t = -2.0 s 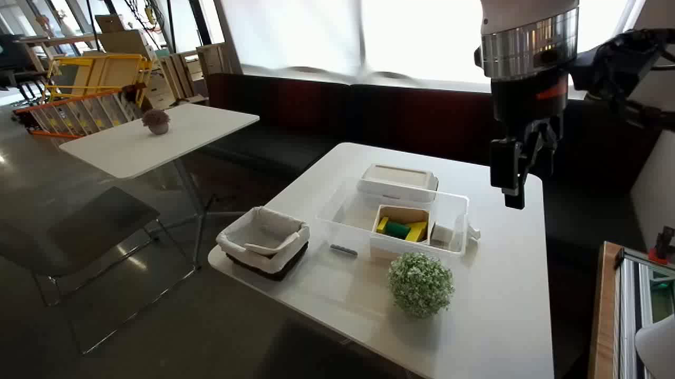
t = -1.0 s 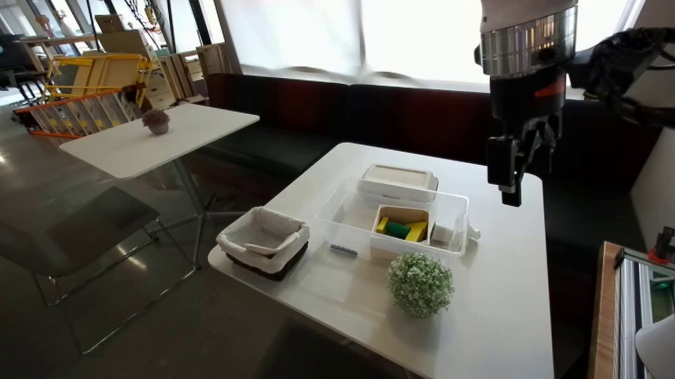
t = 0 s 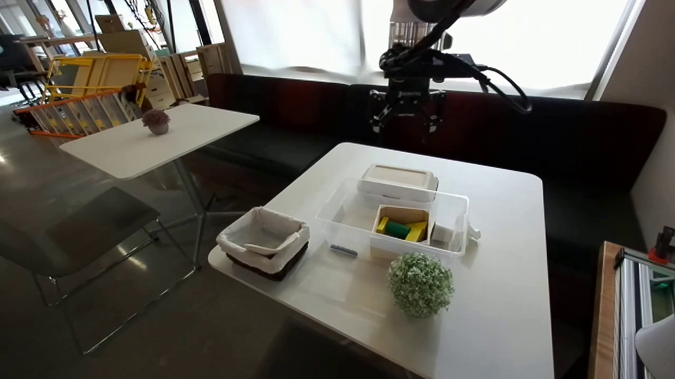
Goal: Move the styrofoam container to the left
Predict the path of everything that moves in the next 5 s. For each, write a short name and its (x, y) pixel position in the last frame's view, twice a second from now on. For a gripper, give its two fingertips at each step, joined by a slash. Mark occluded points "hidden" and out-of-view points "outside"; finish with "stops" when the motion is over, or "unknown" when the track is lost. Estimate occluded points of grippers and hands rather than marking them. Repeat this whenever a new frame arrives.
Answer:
gripper: (424, 142)/(383, 143) (406, 135)/(372, 129) (411, 136)/(381, 129) (411, 141)/(382, 134) (411, 160)/(383, 154) (413, 164)/(387, 159) (413, 170)/(387, 166) (412, 168)/(386, 166) (411, 167)/(385, 167) (406, 162)/(381, 166) (405, 159)/(380, 164)

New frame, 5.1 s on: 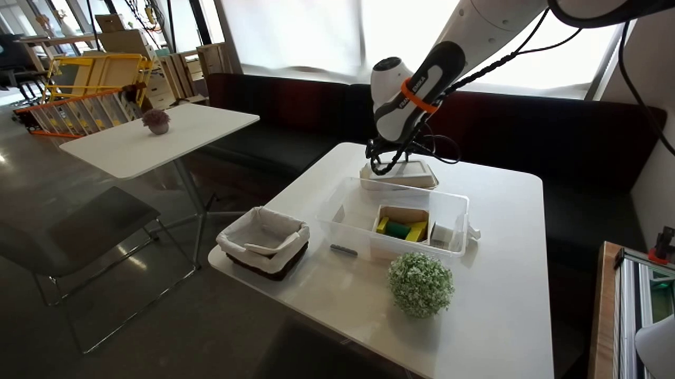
white styrofoam clamshell container: (399, 180) (394, 178) (389, 176) (387, 176) (386, 175) (383, 175) (384, 174) (383, 172) (382, 171) (379, 169) (373, 167)
gripper: (405, 159)/(380, 164) (399, 154)/(374, 159) (393, 151)/(370, 159) (397, 148)/(372, 154) (398, 161)/(372, 164) (392, 162)/(366, 162) (393, 162)/(368, 162) (392, 158)/(367, 162) (387, 156)/(365, 164) (383, 154)/(363, 164) (376, 152)/(360, 164)

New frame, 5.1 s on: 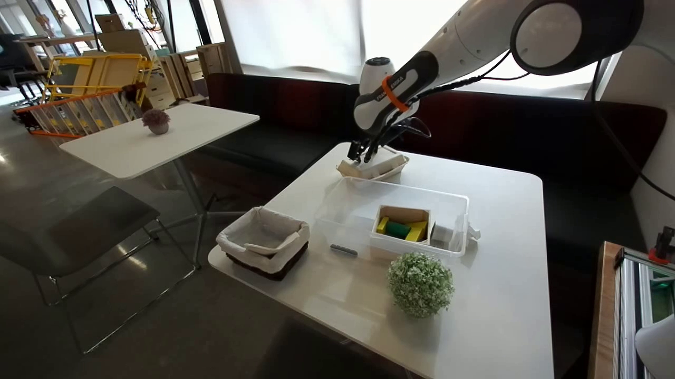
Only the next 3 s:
white styrofoam clamshell container: (372, 166) (361, 164) (355, 163) stops
gripper: (374, 152)/(359, 164) (362, 151)/(350, 165) (353, 149)/(344, 164) (352, 147)/(344, 162) (360, 138)/(347, 151) (388, 130)/(370, 142) (408, 137)/(388, 146)

